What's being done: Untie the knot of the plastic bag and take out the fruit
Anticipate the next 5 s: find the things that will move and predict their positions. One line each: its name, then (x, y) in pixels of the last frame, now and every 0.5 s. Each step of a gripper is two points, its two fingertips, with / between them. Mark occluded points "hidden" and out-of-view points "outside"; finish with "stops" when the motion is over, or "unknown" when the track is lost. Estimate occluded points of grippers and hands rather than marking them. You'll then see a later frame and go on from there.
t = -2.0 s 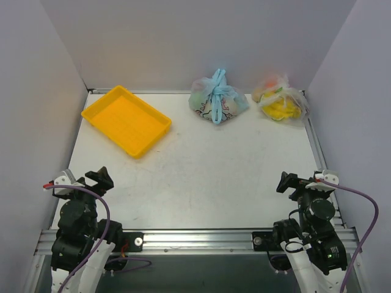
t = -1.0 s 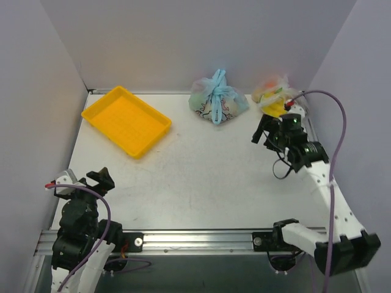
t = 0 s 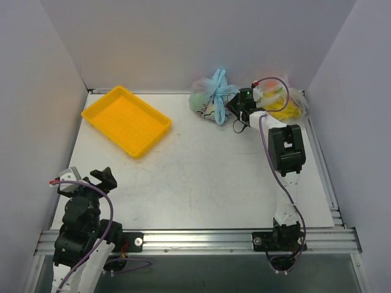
light blue printed plastic bag: (216, 100) (226, 124) (220, 158) (219, 163) (220, 165) (221, 168) (221, 169) (214, 169) (206, 170) stops
robot's left gripper: (87, 177)/(108, 167) (89, 175)/(110, 167) (126, 173)/(145, 170) (158, 174)/(175, 176) (180, 159)/(199, 164) (203, 150)/(223, 156) (215, 154)/(215, 154) (176, 146)/(176, 146) (171, 154)/(171, 154) (173, 158)/(173, 158) (172, 159)/(172, 159)
robot's right gripper: (228, 106)/(232, 110) (239, 131)/(240, 132) (221, 175)/(224, 176) (217, 167)/(238, 165) (226, 170)/(235, 168) (231, 174)/(232, 173) (230, 176)/(231, 175) (249, 170)/(250, 170) (236, 172)/(252, 168) (216, 180)/(229, 168) (219, 181)/(228, 171)

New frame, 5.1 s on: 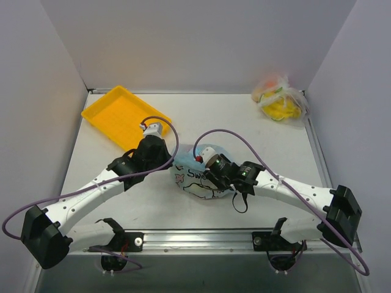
light blue printed plastic bag: (203, 171) (207, 170) (207, 171) (211, 172) (211, 172) (204, 172) (200, 166) (199, 158) (198, 158) (192, 162) (206, 157)
red round fruit: hidden hidden hidden hidden hidden hidden hidden (201, 145) (201, 146) (195, 149) (210, 147)
robot's left gripper: (172, 159)/(172, 159) (162, 156)/(162, 156) (154, 148)/(174, 147) (174, 153)/(196, 161) (172, 153)/(187, 158) (178, 144)/(178, 144) (178, 135)/(178, 135) (174, 130)/(174, 130) (180, 131)/(180, 131) (172, 142)/(172, 142) (169, 143)/(169, 143)
robot's right gripper: (222, 180)/(228, 173) (251, 157)/(253, 156) (234, 166)/(252, 159) (230, 157)/(251, 149) (227, 157)/(249, 149) (219, 159)/(240, 148) (231, 163)/(251, 157) (257, 141)/(278, 145) (221, 143)/(243, 132) (215, 137)/(233, 126) (247, 124)/(249, 124)

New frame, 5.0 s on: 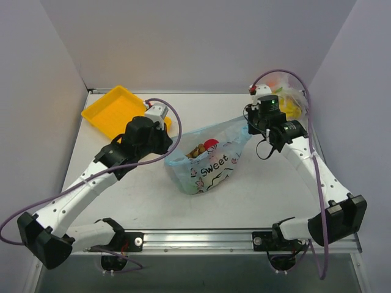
light blue printed plastic bag: (206, 157) (219, 148) (221, 149) (221, 151) (215, 156) (220, 154) (220, 153) (219, 153) (217, 158) stops
red round fruit: (211, 146) (230, 146) (232, 147) (233, 148) (234, 151) (239, 152) (238, 153) (237, 153) (236, 153) hidden (238, 157)
robot's left gripper: (170, 141)/(170, 141) (170, 116)/(190, 120) (199, 121)/(221, 126) (200, 147)/(216, 152) (160, 154)/(167, 155) (170, 152)/(188, 156) (188, 136)/(204, 141) (208, 144)/(219, 147) (204, 137)/(216, 138) (194, 123)/(209, 122) (187, 125)/(206, 128)
robot's right gripper: (249, 124)/(251, 124) (263, 129)/(265, 129) (259, 133)/(261, 133) (259, 135)/(260, 135) (274, 139)/(276, 139) (254, 130)/(277, 131) (251, 127)/(273, 125) (228, 147)/(245, 145) (222, 174)/(238, 171) (222, 195)/(237, 189) (219, 164)/(238, 155)

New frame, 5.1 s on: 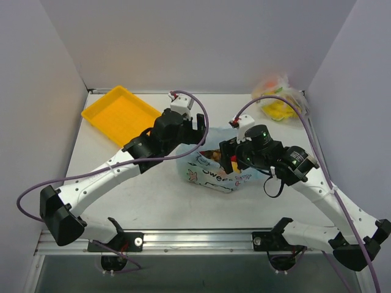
light blue printed plastic bag: (219, 160) (219, 160) (216, 164) (213, 167) (213, 167) (213, 167) (214, 169) (214, 169) stops
orange fruit with leaf: (232, 168) (232, 168) (226, 170) (222, 172) (223, 173) (225, 175) (225, 176) (225, 175) (227, 172) (228, 166) (221, 148)
red round fruit: (238, 157) (238, 157) (237, 157) (235, 158) (233, 160) (232, 163) (231, 166) (233, 166) (235, 165) stops
robot's left gripper: (187, 126)/(207, 130) (200, 142)/(216, 153) (206, 160)/(218, 171) (191, 190)/(197, 195) (195, 181)/(207, 189) (196, 180)/(210, 186) (210, 167)/(225, 172) (213, 173)/(230, 179) (218, 171)/(234, 175) (214, 170)/(231, 174) (216, 156)/(233, 162)
robot's right gripper: (221, 162)/(240, 153) (239, 144)/(264, 137) (252, 143)/(258, 142) (258, 137)/(263, 137) (239, 141)/(264, 143) (249, 185)/(264, 187) (247, 188)/(259, 190) (246, 189)/(259, 191) (248, 190)/(256, 191) (251, 189)/(252, 189) (252, 188)/(254, 188)

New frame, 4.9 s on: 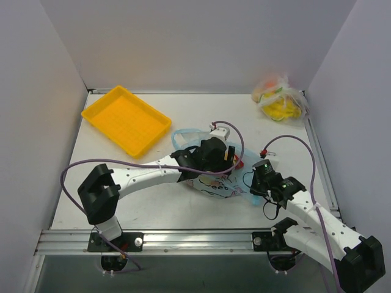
orange fruit with leaf: (229, 158) (202, 120) (127, 108) (116, 109) hidden (113, 111) (115, 112) stops
robot's left gripper: (215, 162)/(232, 166) (189, 123)/(207, 126) (123, 117)/(139, 110) (111, 118)/(126, 109) (116, 116)/(134, 108) (190, 135)/(207, 139) (204, 161)/(219, 168) (191, 189)/(204, 194) (194, 188)/(212, 192) (194, 178)/(214, 176) (195, 182)/(214, 178)

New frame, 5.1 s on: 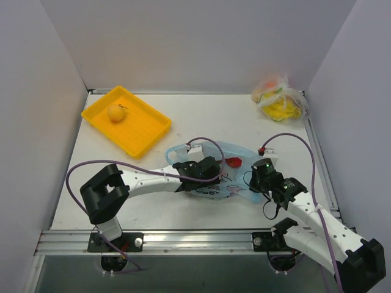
yellow pear: hidden hidden hidden (173, 121) (131, 121) hidden (118, 124) stops
robot's left gripper: (196, 181)/(215, 178) (199, 180)/(217, 177) (207, 159)/(225, 161) (140, 115)/(155, 107) (124, 130)/(136, 117) (123, 126)/(137, 113) (172, 144)/(193, 147) (194, 169)/(211, 182) (193, 167)/(206, 181) (185, 162)/(200, 175) (175, 164)/(192, 175)

